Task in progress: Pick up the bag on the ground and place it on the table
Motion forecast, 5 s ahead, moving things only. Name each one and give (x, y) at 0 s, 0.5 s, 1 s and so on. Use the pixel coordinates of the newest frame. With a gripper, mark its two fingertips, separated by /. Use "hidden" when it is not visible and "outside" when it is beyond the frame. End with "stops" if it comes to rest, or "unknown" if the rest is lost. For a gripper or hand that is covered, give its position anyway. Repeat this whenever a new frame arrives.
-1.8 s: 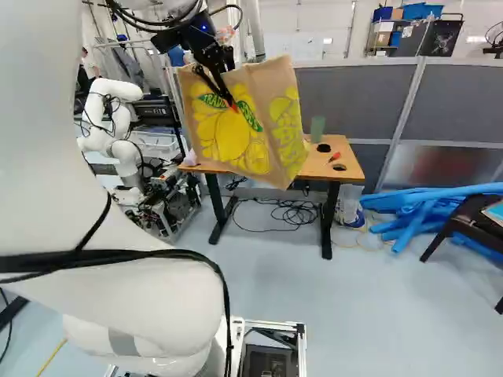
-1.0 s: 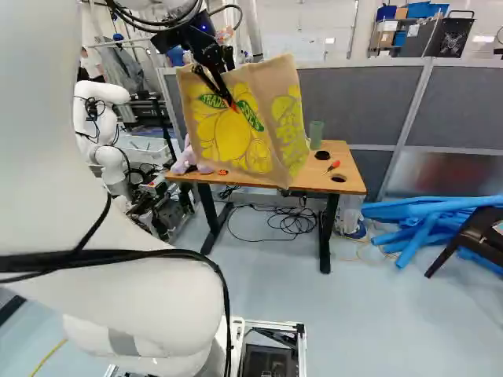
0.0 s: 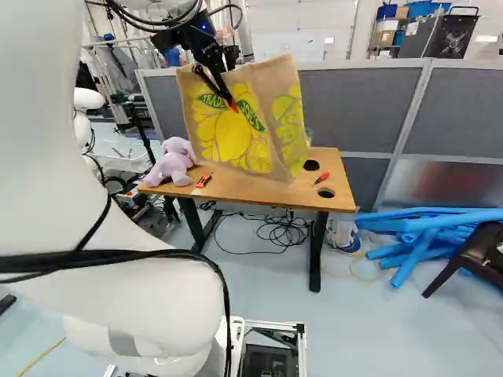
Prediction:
tote bag with lemon print: (245, 118) (245, 117) (245, 117) (246, 117) (248, 124) (250, 135) (251, 145) (251, 154) (249, 159) stops
black gripper with orange fingertips: (237, 112)/(239, 109) (237, 112)/(239, 109) (237, 112)/(239, 109) (237, 112)/(239, 109) (238, 119)/(240, 116) (240, 129)/(242, 127) (241, 139)/(243, 137) (240, 147)/(243, 145) (241, 150)/(243, 147) (242, 148)/(244, 145) (240, 146)/(247, 140)

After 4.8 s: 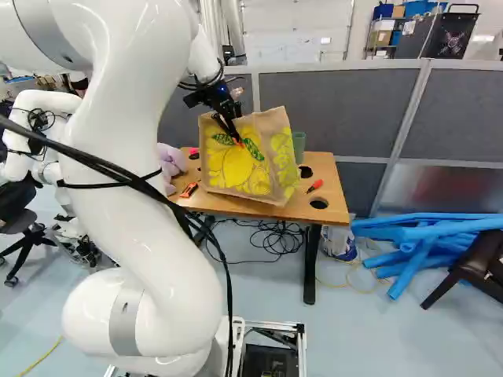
tote bag with lemon print: (249, 157) (252, 161) (255, 166) (257, 168) (257, 168) (257, 168) (257, 168) (258, 165) (261, 158) (263, 151) (265, 145)
black gripper with orange fingertips: (242, 147)/(245, 144) (237, 144)/(250, 136) (232, 142)/(256, 127) (228, 137)/(259, 118) (227, 128)/(258, 108) (226, 122)/(257, 101) stops

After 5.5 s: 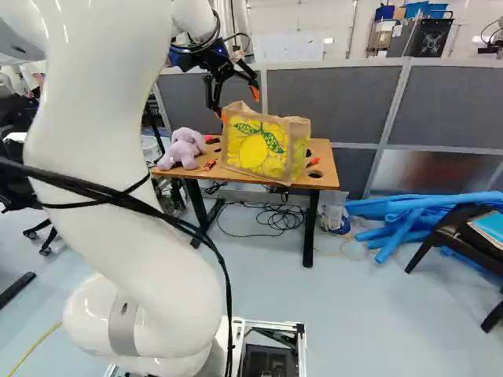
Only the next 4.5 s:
black gripper with orange fingertips: (226, 122)/(257, 101) (224, 125)/(256, 104) (223, 131)/(255, 109) (222, 139)/(254, 117) (220, 148)/(252, 128) (218, 157)/(250, 140) (215, 163)/(248, 151) (215, 170)/(247, 162) (215, 176)/(247, 171) (215, 180)/(248, 178)

